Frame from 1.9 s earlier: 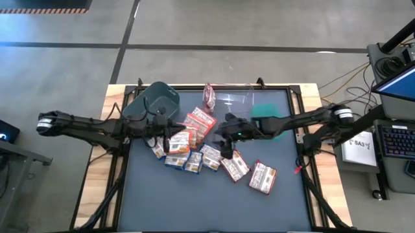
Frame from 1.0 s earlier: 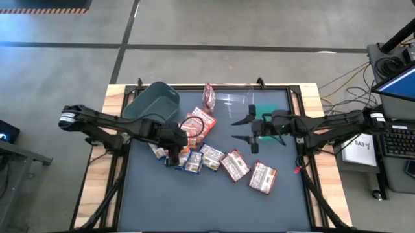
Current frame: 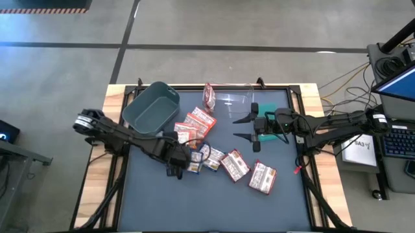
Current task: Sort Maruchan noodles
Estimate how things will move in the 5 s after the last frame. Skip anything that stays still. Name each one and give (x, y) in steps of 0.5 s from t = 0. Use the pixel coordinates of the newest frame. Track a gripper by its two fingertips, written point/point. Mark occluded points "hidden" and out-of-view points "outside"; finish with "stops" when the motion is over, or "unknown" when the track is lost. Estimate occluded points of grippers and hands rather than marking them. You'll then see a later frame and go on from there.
robot's left gripper: (178, 150)/(178, 158) (176, 145)/(178, 153) (177, 147)/(178, 149) (183, 150)/(183, 150) (178, 157)/(179, 161) (179, 150)/(181, 160) (177, 149)/(180, 157) (177, 149)/(180, 156) (179, 153)/(179, 154) (182, 152)/(182, 152) (188, 148)/(188, 151)

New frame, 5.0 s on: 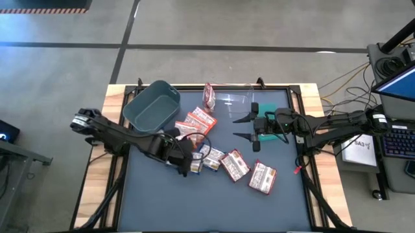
orange noodle packet: (179, 143) (179, 143) (180, 143) (181, 140) (181, 136) (182, 131) (160, 103) (158, 100) (161, 104) (165, 107) (165, 108)
robot's left gripper: (188, 148)/(188, 151) (189, 144)/(192, 155) (186, 144)/(190, 153) (185, 145)/(187, 150) (186, 147)/(186, 147) (182, 128)/(182, 128) (167, 98)/(167, 98) (166, 95)/(166, 95) (164, 95)/(164, 95) (168, 100)/(169, 101) (170, 99)/(171, 101)

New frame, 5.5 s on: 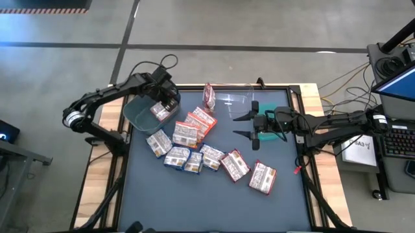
robot's left gripper: (168, 100)/(170, 103) (164, 101)/(168, 104) (170, 105)/(173, 109) (188, 119)/(188, 125) (189, 126)/(189, 133) (184, 124)/(184, 131) (180, 124)/(180, 131) (181, 125)/(180, 132) (181, 126)/(181, 132) (187, 122)/(187, 129) (194, 115)/(195, 121)
robot's right gripper: (233, 131)/(233, 121) (233, 131)/(233, 121) (233, 131)/(233, 121) (227, 141)/(228, 135) (237, 154)/(242, 149) (221, 160)/(224, 152) (214, 157)/(216, 149) (214, 152)/(217, 145) (213, 152)/(216, 146) (212, 151)/(213, 151) (213, 144)/(213, 144)

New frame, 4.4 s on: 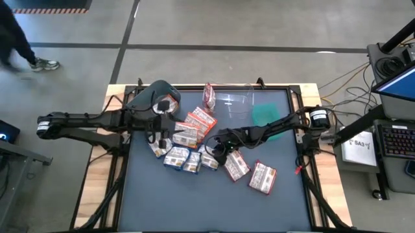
blue noodle packet: (209, 157) (210, 154) (210, 152) (210, 152) (210, 152) (210, 152) (210, 152) (208, 152) (208, 153) (221, 142) (238, 128)
robot's left gripper: (185, 123)/(185, 130) (194, 116)/(194, 122) (198, 119)/(198, 125) (201, 146)/(201, 147) (203, 152)/(203, 152) (202, 153)/(202, 153) (202, 152)/(202, 152) (203, 151)/(203, 151) (204, 149)/(204, 149) (200, 132)/(200, 132) (195, 125)/(195, 125)
robot's right gripper: (213, 152)/(213, 150) (212, 145)/(212, 145) (218, 141)/(218, 141) (222, 145)/(222, 145) (221, 146)/(226, 143) (214, 150)/(221, 145) (210, 150)/(215, 147) (209, 148)/(213, 145) (209, 147)/(211, 145) (215, 144)/(217, 142) (240, 125)/(242, 124)

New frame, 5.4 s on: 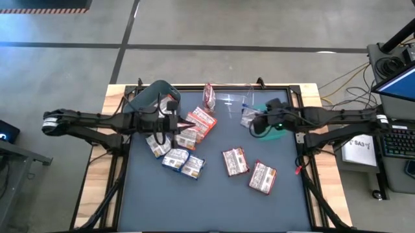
blue noodle packet: (251, 117) (272, 107) (272, 109) (267, 112) (268, 111) (269, 111) (268, 114) (267, 116) (265, 117) (261, 117) (259, 117)
robot's right gripper: (256, 115)/(259, 113) (274, 108)/(278, 106) (272, 111)/(276, 109) (268, 113)/(272, 112) (269, 111)/(273, 109) (271, 113)/(274, 111) (270, 116)/(273, 115) (269, 119)/(272, 117) (265, 120)/(271, 117) (259, 121)/(264, 118) (251, 121)/(256, 118)

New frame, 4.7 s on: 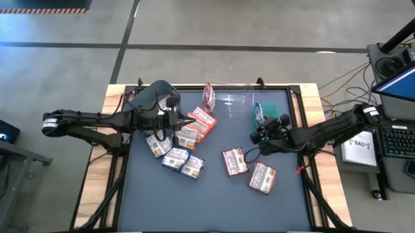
robot's left gripper: (196, 120)/(196, 120) (195, 122)/(195, 122) (193, 127)/(193, 127) (194, 127)/(194, 127) (196, 128)/(196, 128) (196, 127)/(196, 127) (197, 129)/(197, 129) (208, 147)/(208, 147) (219, 161)/(219, 161) (225, 168)/(225, 168) (224, 168)/(224, 168)
robot's right gripper: (256, 120)/(262, 117) (248, 123)/(254, 120) (235, 142)/(238, 136) (230, 147)/(232, 142) (228, 150)/(231, 144) (232, 154)/(233, 147) (239, 156)/(241, 151) (243, 170)/(249, 163) (241, 171)/(248, 165) (239, 166)/(246, 160) (235, 164)/(241, 158)

